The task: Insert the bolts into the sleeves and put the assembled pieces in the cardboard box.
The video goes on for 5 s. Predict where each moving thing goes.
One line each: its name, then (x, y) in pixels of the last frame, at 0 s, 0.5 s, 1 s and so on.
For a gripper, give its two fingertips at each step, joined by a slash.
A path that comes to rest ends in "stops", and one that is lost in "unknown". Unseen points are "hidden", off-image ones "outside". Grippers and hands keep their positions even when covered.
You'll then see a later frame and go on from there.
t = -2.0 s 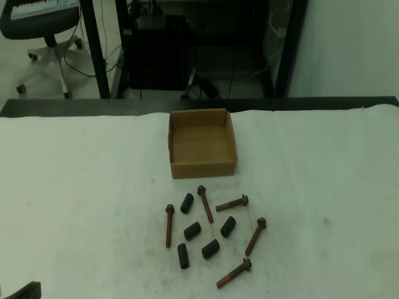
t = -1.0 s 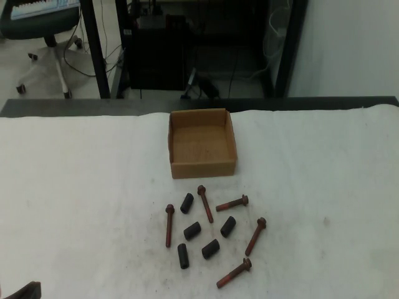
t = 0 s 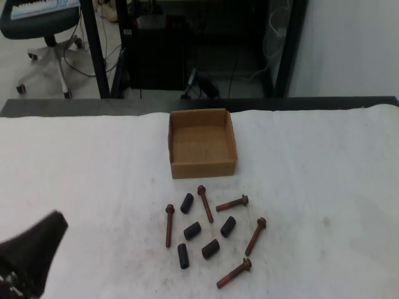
left gripper: (57, 212)/(65, 222) (74, 210)/(79, 220) (128, 207)/(132, 216) (164, 213)/(169, 219) (150, 230)/(161, 234) (160, 229)/(180, 234) (157, 206)/(173, 212) (154, 211)/(168, 215) (155, 217)/(168, 219) (158, 223)/(170, 224) (160, 225)/(170, 227)
right gripper: outside (363, 210)/(373, 194) (320, 181)/(325, 168) (269, 175)/(269, 164) (266, 202)/(264, 192) (277, 194)/(275, 183) (279, 194)/(277, 183) (280, 197)/(278, 186) (281, 200)/(278, 188) stops

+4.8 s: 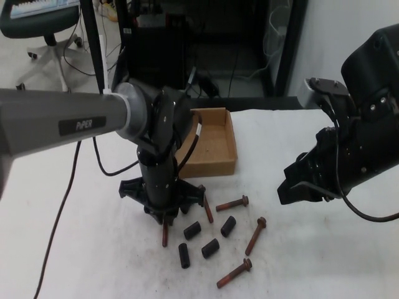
rusty bolt: (166, 226) (166, 226) (142, 175) (117, 124) (93, 73) (88, 155) (87, 160) (76, 149) (72, 151) (70, 155) (68, 154)
left gripper: (160, 224)/(171, 226) (161, 228)/(170, 229) (143, 168)/(149, 172) (124, 108)/(129, 115) (105, 49)/(108, 57) (93, 137)/(95, 147) (93, 142)/(95, 152) (82, 130)/(84, 141) (78, 131)/(80, 143) (76, 135)/(78, 147) (74, 135)/(77, 146)
right gripper: (281, 201)/(279, 190) (282, 202)/(279, 191) (262, 199)/(260, 187) (243, 195)/(241, 184) (223, 191)/(221, 181) (197, 247)/(199, 238) (184, 244)/(194, 236) (177, 265)/(194, 259) (174, 273)/(193, 265) (174, 273)/(193, 263) (181, 266)/(197, 258)

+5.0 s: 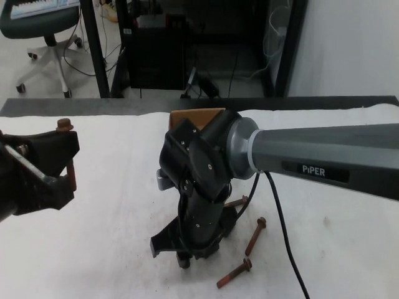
rusty bolt: (68, 154) (66, 153) (63, 148) (67, 60) (127, 77) (186, 119) (187, 146) (187, 145) (188, 147) (188, 141) (190, 138)
black sleeve: (183, 256) (185, 256) (183, 259) (164, 132) (177, 161) (194, 215) (193, 213) (191, 202) (196, 190) (195, 179) (195, 171)
left gripper: (74, 135)/(77, 146) (72, 134)/(75, 146) (70, 128)/(72, 140) (71, 29)/(74, 40) (130, 49)/(132, 61) (189, 96)/(191, 109) (191, 124)/(192, 136) (190, 122)/(192, 135) (190, 125)/(192, 139) (190, 131)/(193, 151) (184, 106)/(189, 127)
right gripper: (181, 266)/(197, 258) (180, 270)/(195, 263) (178, 276)/(189, 267) (158, 148)/(163, 137) (172, 179)/(176, 165) (191, 237)/(193, 219) (189, 235)/(191, 218) (188, 224)/(190, 207) (193, 209)/(196, 193) (192, 197)/(195, 183) (193, 191)/(195, 176)

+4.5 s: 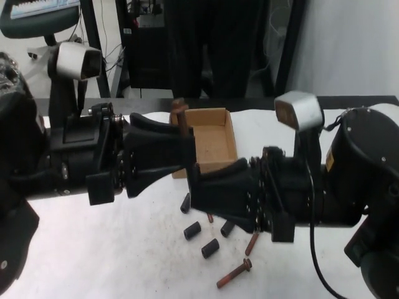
rusty bolt: (188, 141) (190, 138) (193, 135) (197, 129) (208, 113) (217, 98) (214, 107) (206, 139) (206, 148) stops
black sleeve: (195, 179) (195, 171) (196, 164) (199, 151) (208, 117) (216, 90) (213, 103) (204, 135) (206, 146) (207, 149) (207, 149)
left gripper: (190, 131)/(193, 151) (184, 106)/(189, 127) (178, 81)/(185, 103) (168, 64)/(176, 86) (145, 78)/(150, 93) (124, 108)/(125, 119) (113, 166)/(113, 177) (111, 169)/(110, 180) (113, 175)/(112, 186) (138, 187)/(136, 199) (161, 196)/(162, 207)
right gripper: (192, 197)/(195, 183) (193, 191)/(195, 176) (193, 184)/(196, 169) (195, 171)/(198, 156) (203, 135)/(206, 122) (210, 104)/(214, 94) (209, 112)/(216, 106) (201, 136)/(211, 133) (202, 127)/(215, 127) (241, 83)/(247, 77) (286, 110)/(287, 97)

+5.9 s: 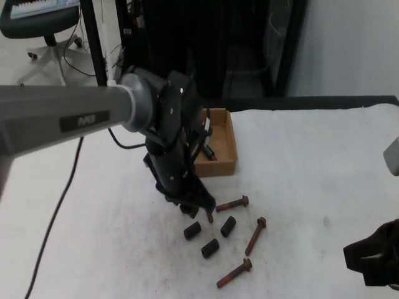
black sleeve: (187, 203) (187, 203) (187, 203) (187, 203) (187, 205) (178, 165) (145, 102) (106, 200) (103, 217) stops
left gripper: (183, 206)/(193, 216) (182, 207)/(192, 216) (184, 208)/(194, 218) (185, 208)/(194, 216) (184, 210)/(192, 217) (176, 169)/(181, 177) (146, 105)/(149, 117) (111, 202)/(116, 214) (107, 218)/(112, 230) stops
right gripper: (347, 265)/(345, 250) (344, 268)/(342, 253) (343, 268)/(341, 254) (343, 268)/(341, 254) (343, 268)/(341, 254) (332, 250)/(330, 235) (299, 209)/(298, 196) (240, 194)/(238, 183) (206, 192)/(213, 185) (202, 203)/(213, 197) (200, 201)/(211, 194)

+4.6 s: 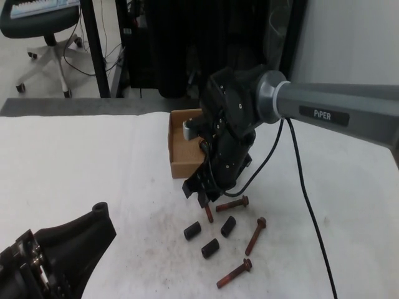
black sleeve: (104, 217) (104, 217) (105, 219) (105, 220) (105, 220) (109, 217) (119, 209) (130, 201) (185, 189) (201, 171) (200, 163)
rusty bolt: (205, 203) (205, 203) (205, 203) (206, 203) (208, 202) (210, 174) (213, 101) (215, 29) (229, 65) (218, 88) (214, 98)
left gripper: (108, 219)/(113, 230) (108, 219)/(113, 230) (109, 221)/(114, 232) (110, 222)/(115, 234) (110, 222)/(115, 234) (114, 218)/(118, 231) (123, 210)/(127, 223) (133, 201)/(137, 216) (188, 186)/(190, 204) (204, 168)/(207, 188) (204, 159)/(206, 180)
right gripper: (202, 206)/(214, 200) (199, 199)/(211, 193) (200, 205)/(212, 199) (201, 206)/(212, 200) (203, 203)/(211, 199) (205, 174)/(212, 169) (208, 97)/(214, 92) (210, 20)/(217, 15) (224, 58)/(231, 42) (213, 80)/(219, 66) (209, 91)/(216, 77)

